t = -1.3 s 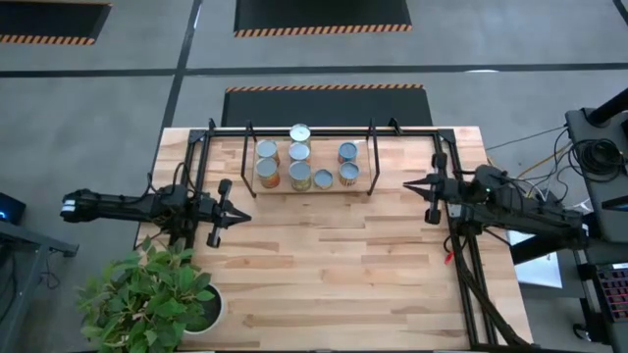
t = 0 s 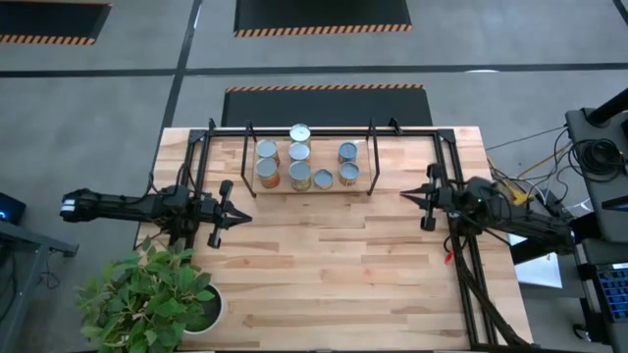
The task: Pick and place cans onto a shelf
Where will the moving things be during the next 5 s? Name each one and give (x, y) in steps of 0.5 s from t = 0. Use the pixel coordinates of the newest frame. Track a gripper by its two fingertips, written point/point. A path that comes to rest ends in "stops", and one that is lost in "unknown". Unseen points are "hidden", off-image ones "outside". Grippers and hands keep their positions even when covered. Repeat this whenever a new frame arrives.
robot's right gripper: (402, 193)/(402, 193) (400, 189)/(400, 189) (403, 175)/(403, 175) stops

